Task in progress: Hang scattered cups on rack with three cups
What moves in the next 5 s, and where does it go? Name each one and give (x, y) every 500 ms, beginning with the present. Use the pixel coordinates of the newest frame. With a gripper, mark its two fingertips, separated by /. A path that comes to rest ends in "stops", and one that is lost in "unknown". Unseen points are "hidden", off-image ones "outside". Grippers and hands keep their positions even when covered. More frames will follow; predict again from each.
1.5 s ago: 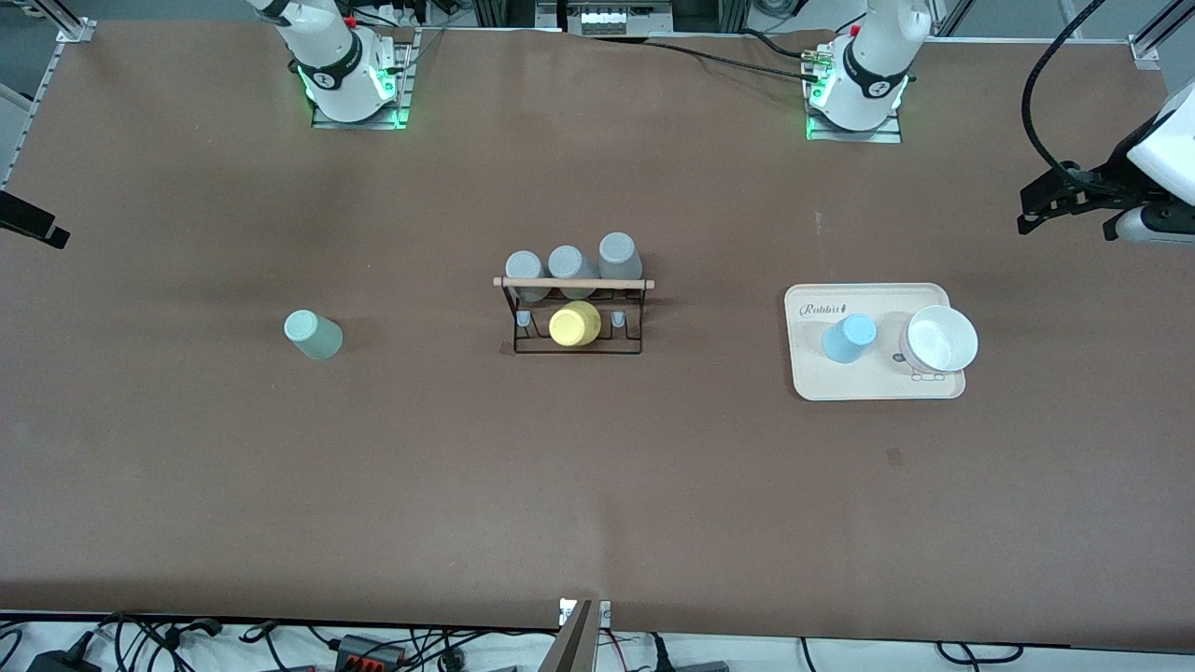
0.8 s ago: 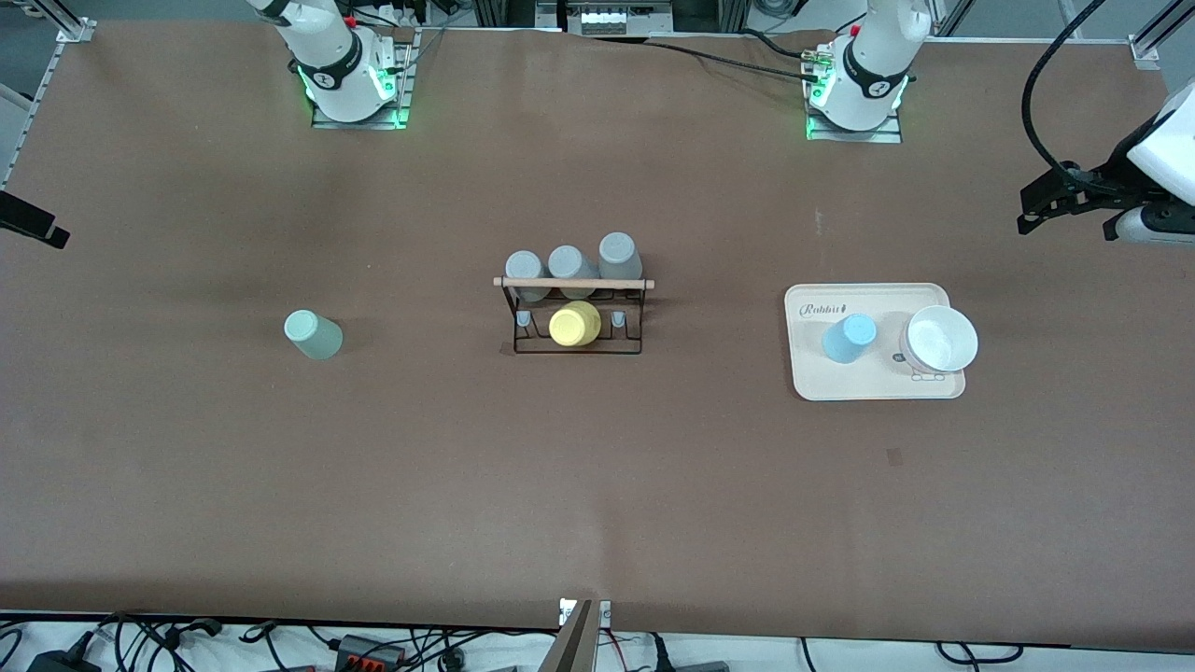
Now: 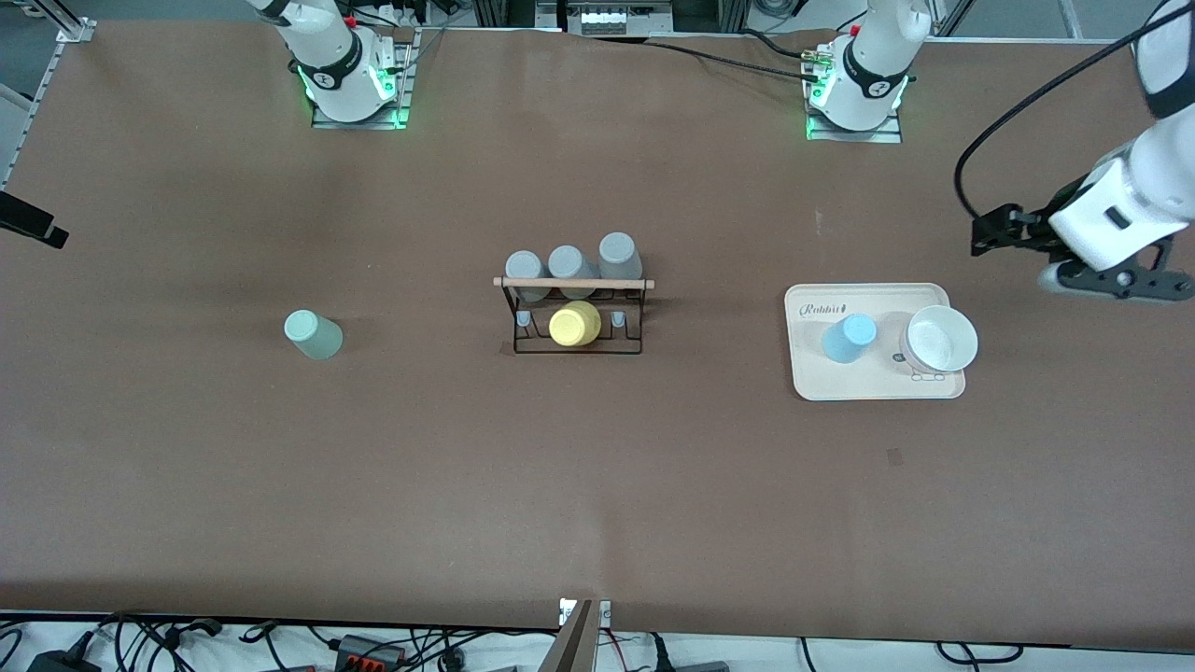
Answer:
light blue cup: (850, 338) (849, 339) (848, 339) (847, 341) (846, 343) (838, 348) (746, 342) (662, 339) (625, 342) hidden hidden
robot's left gripper: (975, 249)/(1047, 258) (902, 306)/(964, 315) (853, 334)/(906, 344) (834, 330)/(885, 339) (839, 332)/(872, 339) (840, 341)/(877, 349) (751, 325)/(794, 334) (629, 328)/(669, 322) (608, 326)/(646, 316) (603, 321)/(641, 311) (597, 314)/(635, 305)
robot's right gripper: outside/(62, 241) (12, 235)/(80, 249) (14, 236)/(82, 250) (14, 236)/(82, 250) (14, 236)/(83, 250) (14, 236)/(83, 250) (16, 237)/(84, 251) (47, 250)/(112, 263) (150, 289)/(208, 297) (211, 323)/(261, 333) (271, 322)/(317, 334)

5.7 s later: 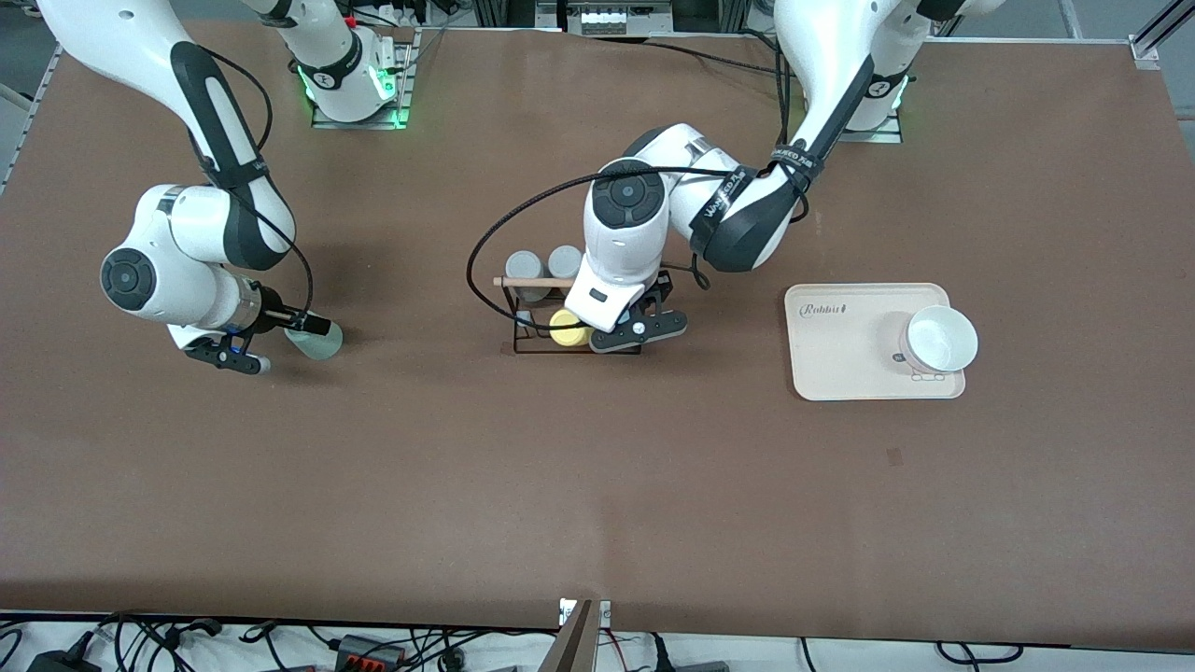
mint green cup: (314, 334) (314, 334) (312, 334) (308, 339) (348, 335) (425, 322) (470, 322) (495, 326) (519, 330) stops
robot's left gripper: (600, 318)/(637, 310) (590, 319)/(644, 307) (603, 321)/(660, 309) (705, 323)/(771, 316) (849, 326)/(921, 325) (966, 274)/(1041, 274) (1003, 251)/(1078, 248) (1004, 238)/(1081, 236) stops
robot's right gripper: (278, 314)/(323, 327) (274, 319)/(318, 332) (280, 318)/(319, 330) (284, 326)/(314, 335) (310, 320)/(344, 330) (405, 304)/(442, 312) (462, 303)/(499, 311) (488, 305)/(524, 314) (493, 304)/(536, 318) (448, 300)/(502, 321) (312, 305)/(367, 331)

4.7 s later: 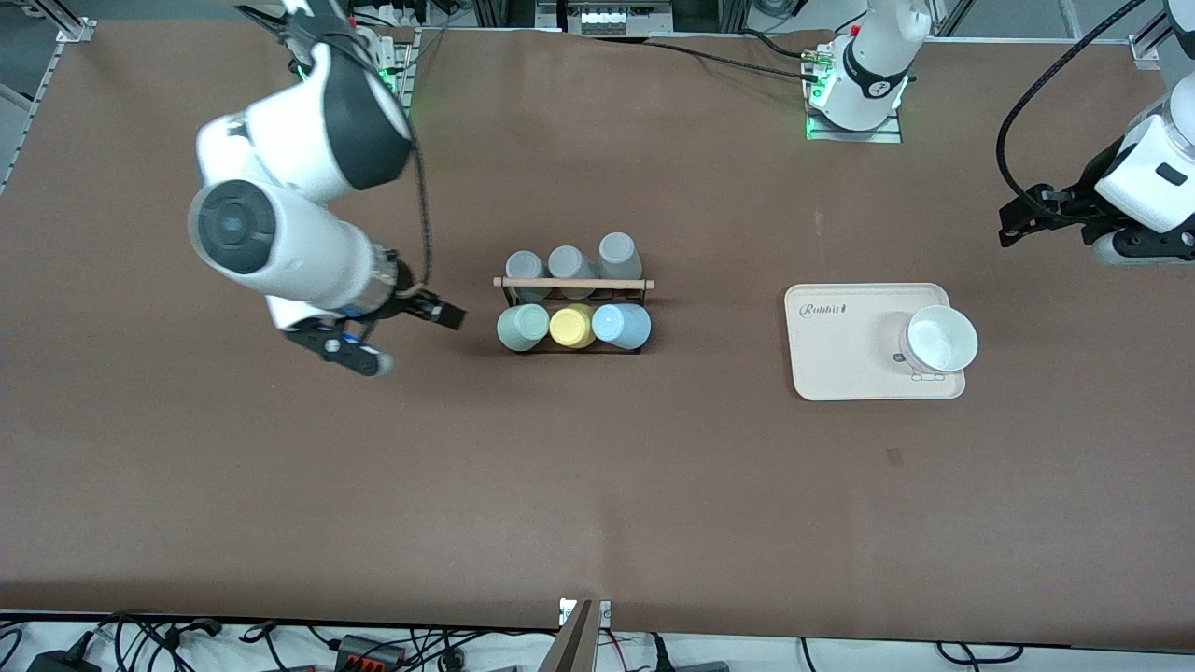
robot's right gripper: (400, 293)/(454, 318) (250, 315)/(303, 343) (171, 313)/(230, 342) (89, 296)/(145, 326) (87, 263)/(145, 290) (71, 252)/(136, 268) (69, 247)/(134, 264) (65, 245)/(130, 262) (63, 241)/(128, 259) (58, 239)/(120, 259) (71, 262)/(138, 281)

